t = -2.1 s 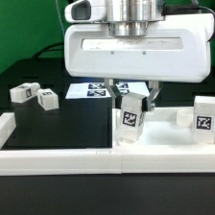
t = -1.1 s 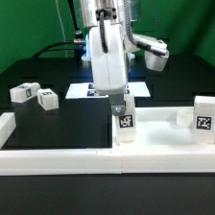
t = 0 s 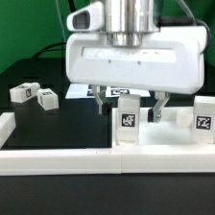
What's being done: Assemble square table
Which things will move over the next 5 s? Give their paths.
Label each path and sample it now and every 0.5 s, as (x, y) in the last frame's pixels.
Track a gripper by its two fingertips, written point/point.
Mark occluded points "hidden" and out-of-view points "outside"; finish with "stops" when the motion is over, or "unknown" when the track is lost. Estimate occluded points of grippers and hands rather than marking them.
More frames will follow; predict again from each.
gripper: (110, 116)/(150, 121) (120, 118)/(138, 121) (123, 117)/(133, 122) (130, 118)/(130, 123) (126, 109)/(148, 115) (116, 110)/(152, 113) (111, 110)/(155, 109) (120, 110)/(139, 111) (125, 109)/(135, 113) (131, 108)/(130, 113) (130, 107)/(133, 115)

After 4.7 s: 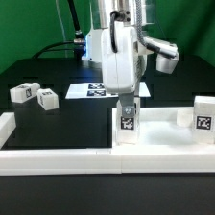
gripper: (132, 108)/(130, 113) (123, 108)/(143, 115) (111, 110)/(148, 113) (117, 114)/(146, 115) (121, 114)/(137, 116) (127, 111)/(131, 117) (131, 112)/(127, 118) (130, 110)/(144, 120) (117, 112)/(147, 120) (115, 112)/(156, 116) (124, 113)/(141, 116)

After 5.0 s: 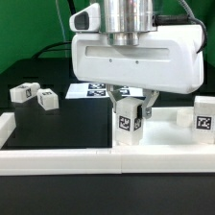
gripper: (124, 113)/(141, 116) (127, 113)/(137, 118) (134, 114)/(130, 119) (136, 111)/(127, 121) (141, 89)/(130, 98) (142, 87)/(131, 96) (157, 79)/(152, 87) (167, 74)/(166, 82) (152, 84)/(156, 93) (149, 96)/(154, 108) (153, 105)/(157, 115)

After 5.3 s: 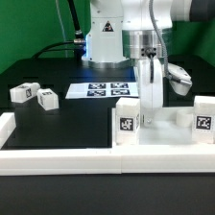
white table leg: (128, 122) (128, 122) (127, 122) (124, 121) (117, 117) (139, 113) (144, 109) (156, 101) (162, 95) (160, 91) (160, 90)
white table leg: (204, 120) (204, 120) (204, 120) (199, 118) (182, 108) (182, 99) (168, 92) (150, 85) (128, 83) (110, 82) (100, 84)
white square tabletop: (162, 132) (162, 132) (161, 132) (157, 132) (140, 128) (136, 123) (125, 120) (120, 116) (118, 114) (117, 114) (121, 116)
gripper: (146, 111)/(149, 123) (146, 115)/(147, 120) (147, 117)/(147, 118) (147, 117)/(147, 118) (117, 116)/(118, 117) (100, 114)/(102, 115) (88, 115)/(91, 115) (79, 115)/(82, 115) (80, 117)/(83, 117) (88, 119)/(91, 119) (110, 122)/(111, 122)

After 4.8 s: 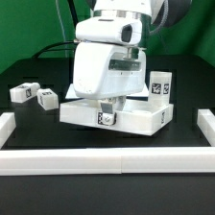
white table leg: (159, 89) (161, 91) (162, 92) (181, 92) (186, 92) (186, 94) stops
white table leg: (99, 82) (101, 88) (102, 92) (120, 92) (125, 92) (125, 94) stops
white square tabletop: (117, 114) (128, 119) (135, 121) (155, 122) (160, 125) (160, 129) (160, 131) stops
gripper: (113, 123)/(115, 122) (120, 124)/(120, 123) (145, 131)/(144, 131) (158, 132)/(157, 132) (172, 140)/(171, 140) (172, 143)/(169, 138) (172, 144)/(167, 137) (167, 131)/(163, 126) (140, 66)/(144, 71) (120, 64)/(138, 69) (50, 74)/(81, 73)

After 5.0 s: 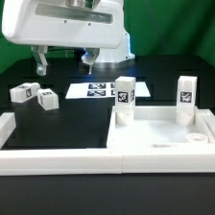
white table leg: (47, 99) (47, 99) (47, 99) (47, 99) (47, 99) (48, 99) (50, 99) (53, 96) (56, 82) (60, 61) (61, 51)
gripper: (50, 74)/(81, 73) (48, 74)/(81, 74) (32, 96)/(62, 88) (36, 97)/(66, 89) (31, 95)/(61, 89) (42, 98)/(69, 94) (37, 100)/(65, 95) (45, 98)/(58, 96) (45, 97)/(58, 94) (50, 55)/(65, 53) (52, 51)/(67, 50)

